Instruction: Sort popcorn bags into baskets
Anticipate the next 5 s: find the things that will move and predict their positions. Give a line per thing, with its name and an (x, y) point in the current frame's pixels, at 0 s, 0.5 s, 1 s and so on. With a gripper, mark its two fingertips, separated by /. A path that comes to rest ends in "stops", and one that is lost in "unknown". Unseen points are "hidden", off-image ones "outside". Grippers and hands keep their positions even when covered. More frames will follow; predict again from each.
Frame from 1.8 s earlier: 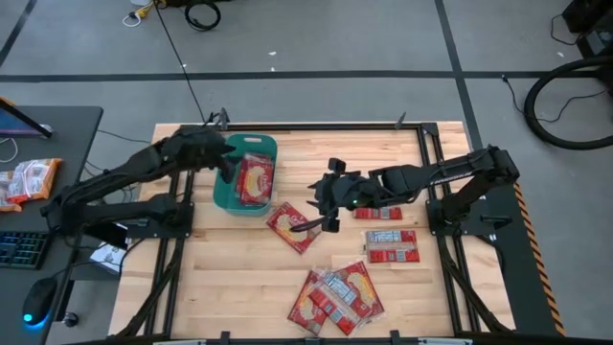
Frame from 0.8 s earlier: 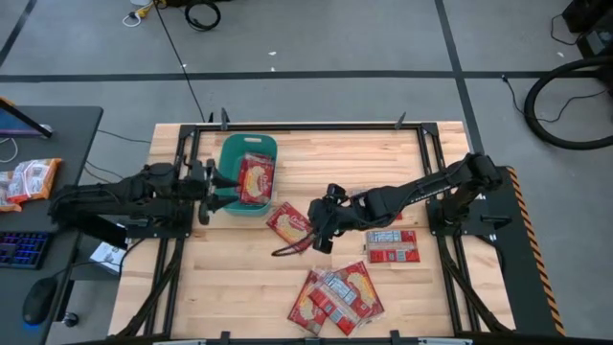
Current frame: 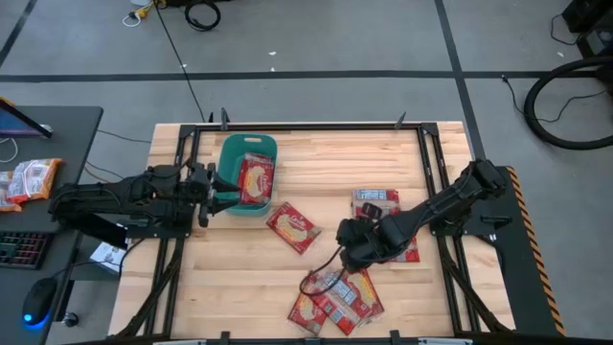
robot's left gripper: (241, 190)/(240, 202) (241, 190)/(240, 202) (241, 190)/(240, 202) (243, 195)/(241, 208) (251, 212)/(249, 225) (256, 219)/(256, 233) (264, 223)/(264, 237) (263, 225)/(263, 239) (261, 227)/(260, 242) (262, 226)/(260, 244) (268, 226)/(269, 246)
robot's right gripper: (347, 240)/(352, 228) (365, 219)/(368, 209) (351, 206)/(354, 196) (322, 231)/(321, 221) (316, 246)/(313, 236) (325, 237)/(322, 228) (323, 237)/(320, 229) (316, 237)/(314, 231) (313, 232)/(312, 232) (301, 225)/(301, 225) (297, 215)/(297, 215)

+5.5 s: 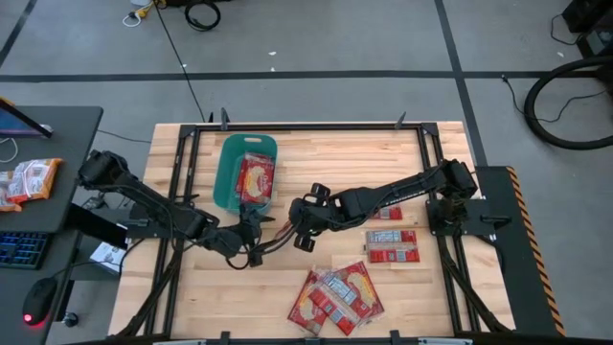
red popcorn bag: (285, 229) (283, 229) (280, 232) (271, 217) (258, 195) (246, 173) (247, 171) (254, 176) stops
robot's left gripper: (276, 220)/(280, 239) (279, 224)/(280, 231) (279, 232)/(279, 233) (268, 216)/(268, 218) (253, 180)/(254, 182) (245, 175)/(244, 176) (247, 181)/(246, 181) (249, 184)/(246, 184) (255, 172)/(246, 177) (268, 185)/(266, 198) (261, 213)/(259, 226)
robot's right gripper: (296, 217)/(296, 217) (293, 221)/(293, 220) (292, 227)/(293, 222) (304, 215)/(308, 203) (313, 219)/(317, 208) (308, 227)/(312, 216) (308, 231)/(312, 220) (309, 232)/(312, 220) (308, 232)/(311, 220) (318, 229)/(321, 218) (308, 249)/(311, 238)

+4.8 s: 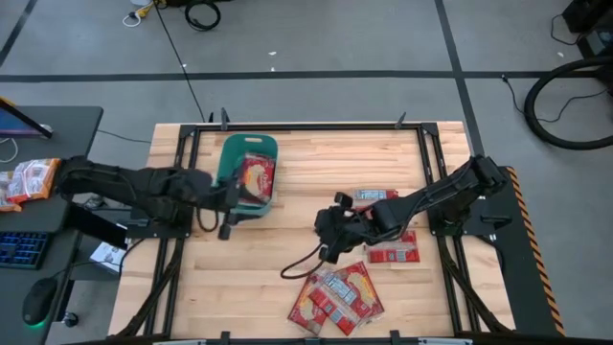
red popcorn bag with blue label: (338, 302) (338, 302) (338, 302) (337, 301) (337, 300) (338, 296) (333, 287) (323, 275) (314, 263) (313, 256) (315, 253)
robot's left gripper: (265, 203)/(263, 216) (263, 238)/(259, 250) (276, 267)/(271, 279) (283, 281)/(278, 293) (284, 280)/(279, 292) (282, 278)/(276, 291) (276, 275)/(270, 287) (261, 271)/(255, 283) (259, 260)/(254, 272) (266, 254)/(262, 265) (283, 249)/(278, 258)
robot's right gripper: (314, 232)/(317, 221) (307, 270)/(308, 258) (331, 303)/(333, 292) (341, 332)/(344, 320) (344, 328)/(347, 317) (342, 310)/(346, 300) (335, 288)/(337, 283) (311, 256)/(312, 251) (301, 248)/(301, 243) (298, 242)/(299, 237) (321, 242)/(322, 237)

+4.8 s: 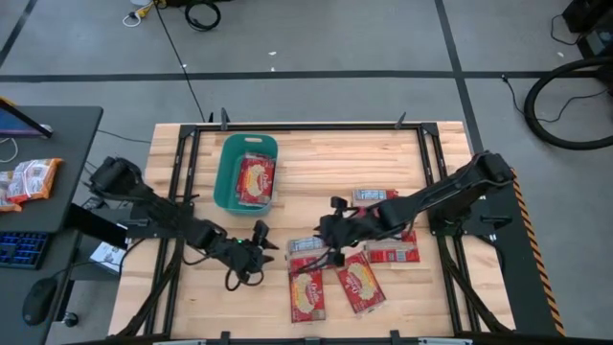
red popcorn bag with blue label: (314, 253) (315, 253) (316, 252) (316, 252) (317, 251) (315, 249) (300, 241) (278, 224) (268, 205) (257, 186) (254, 178)
robot's left gripper: (279, 249)/(274, 259) (286, 254)/(281, 261) (294, 251)/(290, 258) (292, 252)/(286, 258) (293, 253)/(289, 255) (293, 254)/(292, 254) (288, 234)/(288, 235) (274, 210)/(274, 211) (254, 167)/(254, 167) (242, 172)/(242, 172) (241, 168)/(241, 168)
robot's right gripper: (314, 236)/(314, 231) (326, 245)/(326, 240) (327, 250)/(327, 245) (326, 256)/(326, 251) (324, 260)/(324, 255) (324, 260)/(324, 255) (324, 255)/(324, 250) (323, 247)/(324, 242) stops

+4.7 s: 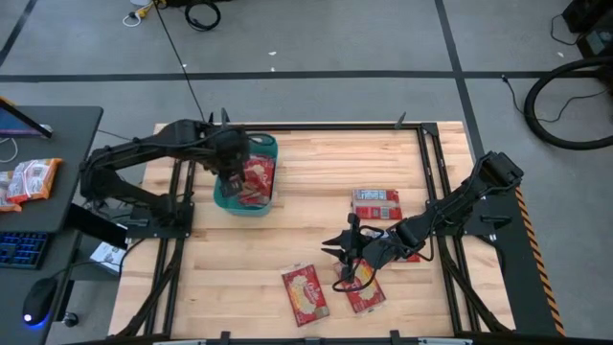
robot's left gripper: (236, 173)/(236, 173) (244, 164)/(244, 164) (257, 154)/(256, 154) (259, 137)/(260, 148) (277, 180)/(276, 190) (275, 222)/(272, 232) (274, 244)/(270, 255) (281, 266)/(276, 276) (286, 271)/(281, 278) (287, 272)/(283, 278) (286, 274)/(285, 274)

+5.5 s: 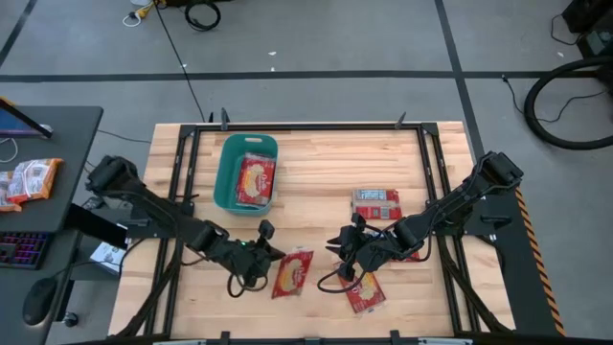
red popcorn bag: (292, 273) (283, 236) (271, 197) (261, 175) (256, 173) (254, 178) stops
robot's left gripper: (285, 255)/(285, 255) (277, 223)/(277, 223) (262, 176)/(262, 176) (255, 152)/(255, 152) (243, 156)/(243, 156) (248, 160)/(248, 162) (254, 150)/(254, 160) (261, 186)/(260, 196) (271, 203)/(269, 214) (279, 210)/(277, 220) (276, 211)/(274, 221)
robot's right gripper: (326, 248)/(327, 243) (326, 248)/(327, 243) (325, 248)/(326, 243) (325, 248)/(326, 243) (324, 248)/(326, 243) (326, 252)/(327, 247) (326, 252)/(327, 247) (332, 252)/(334, 247) (335, 248)/(337, 243) (336, 235)/(338, 230) (318, 204)/(320, 200)

